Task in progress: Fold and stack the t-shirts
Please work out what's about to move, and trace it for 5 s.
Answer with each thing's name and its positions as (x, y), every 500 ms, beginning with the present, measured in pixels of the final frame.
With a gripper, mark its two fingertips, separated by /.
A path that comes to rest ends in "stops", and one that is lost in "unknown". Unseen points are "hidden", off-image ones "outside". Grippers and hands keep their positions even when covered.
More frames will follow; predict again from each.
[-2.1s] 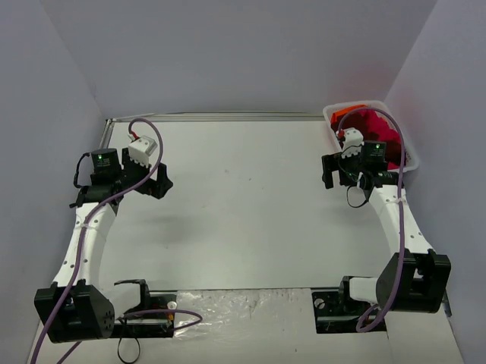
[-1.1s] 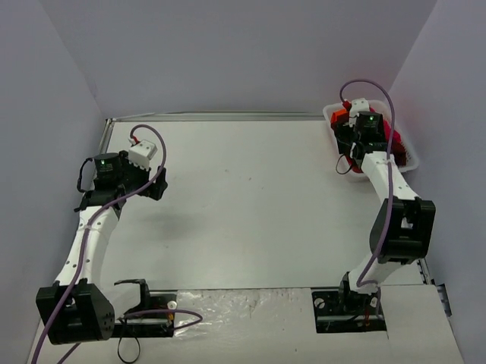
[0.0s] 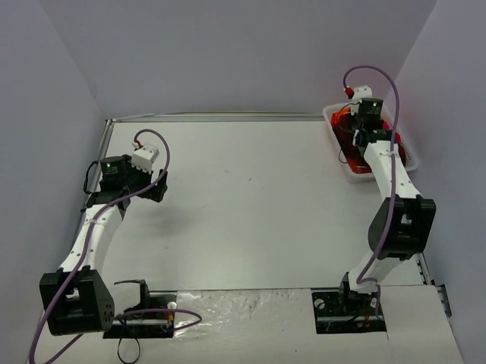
dark maroon t-shirt: (369, 147) (339, 137) (303, 176) (273, 210) (273, 210) (273, 210) (273, 209) (273, 209) (273, 209) (273, 209) (269, 204)
robot's left gripper: (142, 178)/(165, 187) (141, 179)/(165, 188) (140, 179)/(164, 188) (140, 179)/(164, 188) (145, 182)/(167, 192) (146, 184)/(168, 193) (148, 185)/(170, 195) (190, 188)/(205, 202) (212, 194)/(223, 201) (229, 199)/(236, 205) (235, 206)/(235, 206)
robot's right gripper: (357, 132)/(358, 132) (319, 108)/(319, 108) (307, 121)/(310, 118) (304, 189)/(320, 174) (301, 209)/(306, 202) (301, 224)/(306, 217) (302, 221)/(302, 221) (307, 200)/(307, 200) (305, 206)/(305, 206) stops

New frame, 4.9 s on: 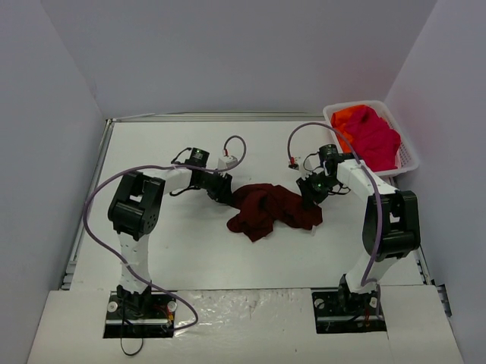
dark maroon t-shirt: (273, 209) (260, 191) (248, 173) (243, 167) (249, 172) (242, 189) (240, 198) (240, 193) (241, 197) stops
robot's left gripper: (234, 202)/(236, 204) (222, 200)/(222, 200) (172, 130)/(172, 130) (165, 130)/(165, 130) (170, 130)/(170, 130) (192, 138)/(192, 138) (210, 141)/(210, 141) (218, 122)/(218, 122) (239, 138)/(239, 138) (246, 141)/(246, 141) (250, 149)/(250, 149)
robot's right gripper: (303, 209)/(303, 209) (305, 205)/(305, 205) (310, 136)/(310, 136) (313, 134)/(313, 134) (318, 143)/(318, 143) (325, 187)/(330, 183) (306, 172)/(313, 165) (256, 195)/(262, 183) (248, 173)/(257, 158) (247, 159)/(256, 147) (252, 156)/(258, 147)

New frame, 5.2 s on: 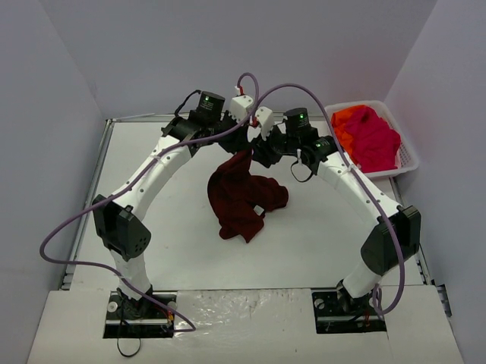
robot's left gripper: (251, 149)/(251, 149) (261, 153)/(261, 153) (267, 155)/(267, 155) (265, 159)/(265, 159) (256, 163)/(256, 163) (257, 163)/(257, 163) (260, 164)/(260, 164) (260, 164)/(260, 164) (258, 164)/(258, 164) (257, 165)/(257, 165) (250, 159)/(256, 167)
robot's right gripper: (252, 157)/(258, 149) (260, 153)/(264, 147) (267, 148)/(270, 144) (276, 146)/(280, 140) (282, 142)/(286, 134) (276, 155)/(279, 148) (271, 161)/(272, 155) (260, 164)/(261, 157) (257, 163)/(257, 162) (255, 166)/(255, 166) (257, 167)/(257, 167)

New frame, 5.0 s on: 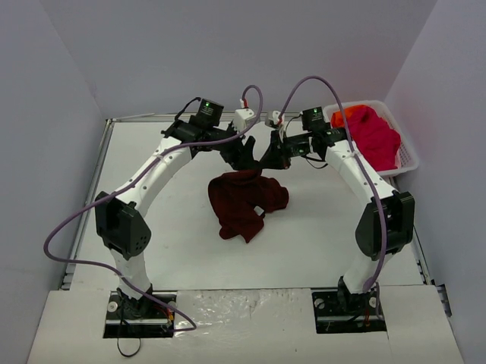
dark maroon t-shirt: (244, 202) (246, 200) (250, 199) (247, 191) (239, 171) (231, 149) (234, 164) (239, 188) (239, 192) stops
robot's left gripper: (248, 158)/(256, 168) (213, 167)/(223, 177) (216, 204)/(223, 210) (218, 200)/(227, 207) (226, 201)/(226, 201) (191, 120)/(191, 120) (183, 162)/(183, 162) (207, 207)/(211, 219) (209, 188)/(213, 199) (223, 182)/(226, 192) (226, 190)/(228, 199)
robot's right gripper: (257, 167)/(257, 167) (275, 163)/(275, 163) (292, 158)/(292, 158) (295, 160)/(295, 160) (297, 160)/(297, 160) (318, 120)/(318, 120) (317, 129)/(317, 129) (316, 153)/(316, 153) (314, 162)/(314, 162) (311, 168)/(311, 168) (311, 171)/(311, 171)

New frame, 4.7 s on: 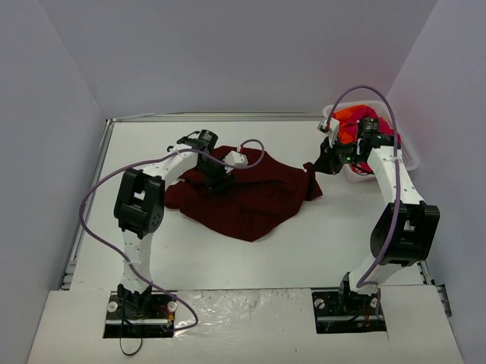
dark maroon t-shirt: (241, 193) (241, 193) (241, 193) (239, 191) (232, 166) (222, 149) (231, 166) (240, 183) (251, 128) (250, 140) (256, 165)
robot's left gripper: (224, 186)/(227, 196) (227, 193)/(229, 202) (229, 200)/(230, 202) (222, 190)/(222, 190) (177, 154)/(177, 154) (134, 127)/(134, 127) (119, 142)/(119, 142) (164, 127)/(164, 127) (139, 88)/(139, 88) (141, 159)/(141, 159) (114, 111)/(115, 111)
robot's right gripper: (311, 169)/(311, 169) (311, 172)/(311, 172) (311, 173)/(311, 173) (312, 174)/(312, 174) (322, 135)/(322, 135) (339, 118)/(339, 118) (365, 113)/(365, 113) (329, 107)/(329, 107) (351, 58)/(351, 58) (343, 125)/(343, 125) (384, 74)/(384, 74)

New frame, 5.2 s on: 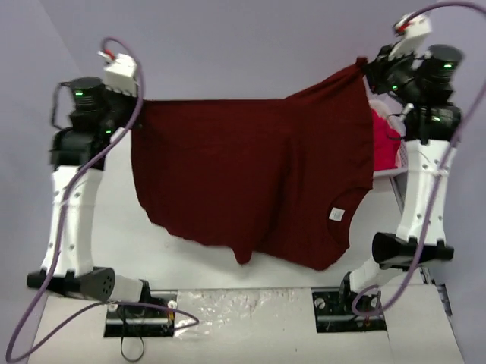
dark maroon t-shirt: (260, 169) (242, 179) (235, 182) (233, 182) (233, 182) (243, 183) (248, 183) (252, 184) stops
robot's left gripper: (141, 107)/(141, 107) (166, 139)/(179, 143) (148, 142)/(166, 150) (139, 153)/(159, 160) (137, 163)/(158, 169) (135, 168)/(156, 175) (138, 180)/(159, 188) (150, 193)/(163, 210) (153, 209)/(159, 225) (157, 224)/(157, 225) (159, 225)/(159, 225)
robot's right gripper: (362, 67)/(362, 67) (296, 115)/(317, 109) (303, 141)/(325, 134) (294, 163)/(294, 163) (285, 197)/(285, 197) (301, 201)/(301, 201) (311, 192)/(311, 192) (313, 181)/(320, 176) (313, 202)/(320, 197) (316, 200)/(324, 196) (320, 210)/(320, 210)

